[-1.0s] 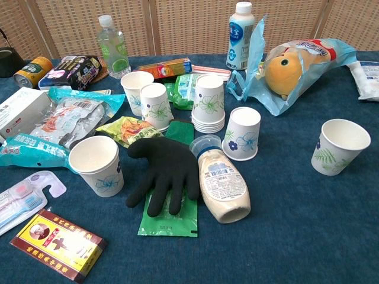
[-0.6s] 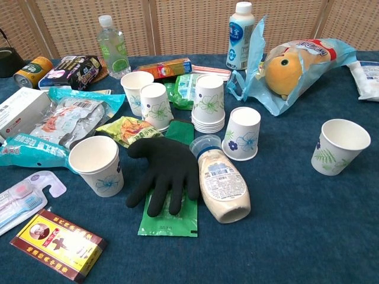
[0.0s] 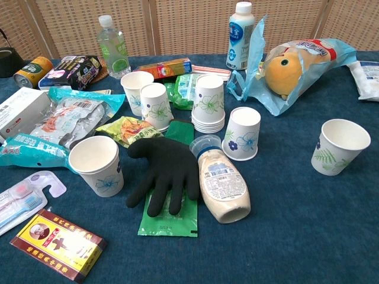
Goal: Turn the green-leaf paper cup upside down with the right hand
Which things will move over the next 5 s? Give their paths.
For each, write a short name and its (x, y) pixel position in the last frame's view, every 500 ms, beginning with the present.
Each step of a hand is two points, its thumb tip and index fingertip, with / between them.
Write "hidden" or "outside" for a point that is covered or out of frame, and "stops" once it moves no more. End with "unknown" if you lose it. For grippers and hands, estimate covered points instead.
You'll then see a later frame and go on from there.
green-leaf paper cup: (339, 146) (339, 146) (339, 146) (339, 146) (341, 148) (343, 149) (336, 141) (317, 129) (309, 125) (314, 139) (314, 138)
right robot hand: outside (378, 151)/(345, 92) (354, 160)/(310, 100) (342, 163)/(301, 108) (335, 161)/(298, 115) (332, 157)/(299, 123) (322, 142)/(295, 113) (308, 119)/(287, 95) (306, 108)/(288, 88) (322, 117)/(300, 82) (340, 127)/(308, 81)

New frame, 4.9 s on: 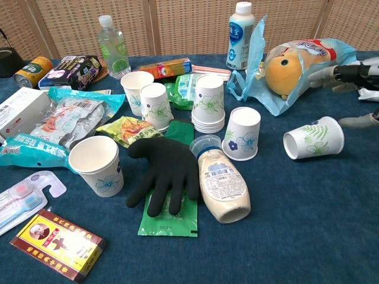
green-leaf paper cup: (314, 138) (314, 138) (314, 138) (314, 138) (314, 139) (311, 136) (303, 125) (301, 112) (307, 124) (324, 127) (324, 129)
right robot hand: (339, 122)/(309, 78) (343, 142)/(304, 95) (339, 155)/(302, 111) (329, 157)/(298, 120) (319, 155)/(296, 127) (310, 146)/(296, 124) (302, 129)/(292, 106) (303, 112)/(294, 92) (310, 124)/(296, 99) (328, 111)/(308, 86) (352, 82)/(334, 48)

